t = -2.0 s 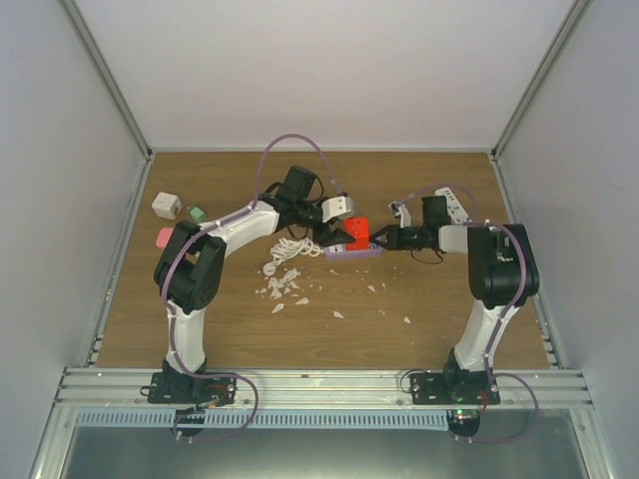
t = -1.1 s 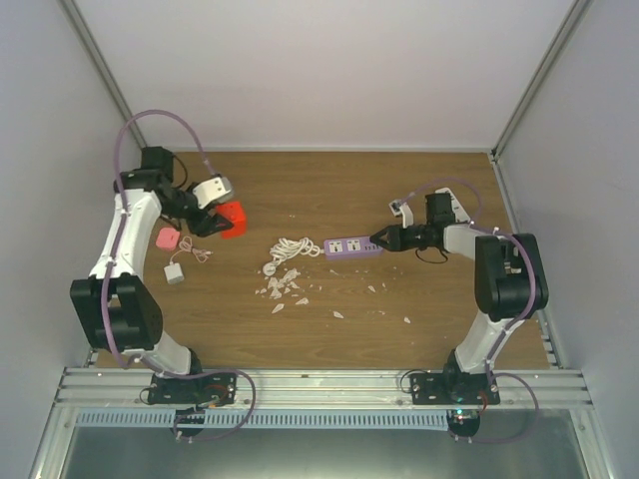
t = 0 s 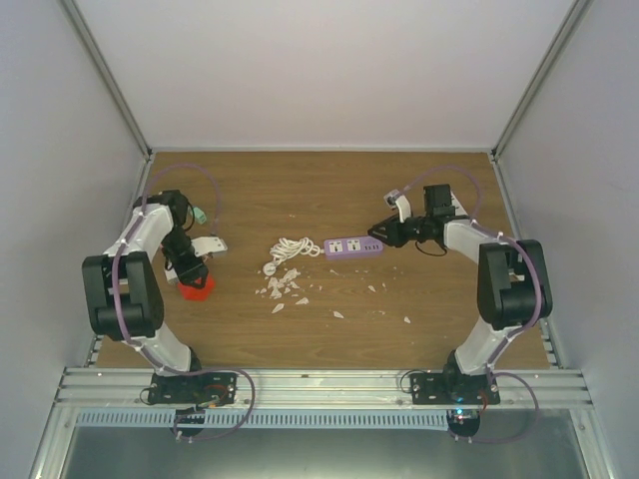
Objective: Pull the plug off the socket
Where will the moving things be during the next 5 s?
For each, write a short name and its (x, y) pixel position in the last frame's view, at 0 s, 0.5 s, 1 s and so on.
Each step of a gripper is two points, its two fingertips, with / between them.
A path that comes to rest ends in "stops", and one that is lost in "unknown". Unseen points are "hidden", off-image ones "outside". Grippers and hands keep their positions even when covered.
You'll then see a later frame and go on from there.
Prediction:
purple power strip: (353, 247) (353, 247) (353, 247) (353, 247) (353, 247) (353, 247) (353, 247) (355, 248) (362, 251) (390, 257) hidden
robot's left gripper: (193, 271)/(201, 287) (195, 266)/(205, 280) (201, 263)/(212, 280) (207, 249)/(223, 271) (213, 239)/(232, 260) (219, 229)/(240, 248) (218, 215)/(242, 229) (208, 211)/(235, 221) stops
robot's right gripper: (369, 232)/(374, 229) (370, 232)/(375, 227) (370, 236)/(378, 227) (367, 231)/(378, 212) (354, 255)/(354, 226) (344, 253)/(342, 225) (298, 243)/(302, 220) (267, 248)/(276, 228) (278, 267)/(282, 248) (322, 299)/(320, 278) (363, 316)/(361, 291)

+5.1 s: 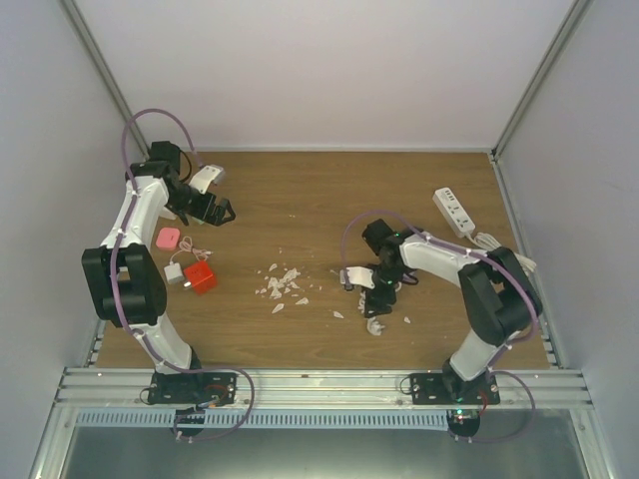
purple power strip: hidden hidden (442, 259) (442, 259) (441, 259) (439, 247) (436, 226) (434, 217) stops
robot's left gripper: (208, 207)/(234, 217) (209, 205)/(235, 216) (212, 199)/(238, 210) (213, 197)/(239, 207) (213, 190)/(240, 201) (213, 191)/(240, 201) (213, 192)/(239, 202) (212, 192)/(239, 202) (206, 167)/(235, 180) (204, 168)/(234, 181) (204, 209)/(234, 223)
robot's right gripper: (367, 316)/(365, 292) (394, 314)/(400, 289) (420, 260)/(449, 244) (434, 254)/(468, 260) (423, 257)/(454, 261) (429, 250)/(447, 250) (424, 226)/(441, 223) (418, 214)/(440, 207) (415, 167)/(445, 153) (416, 174)/(448, 157) (415, 222)/(446, 207)

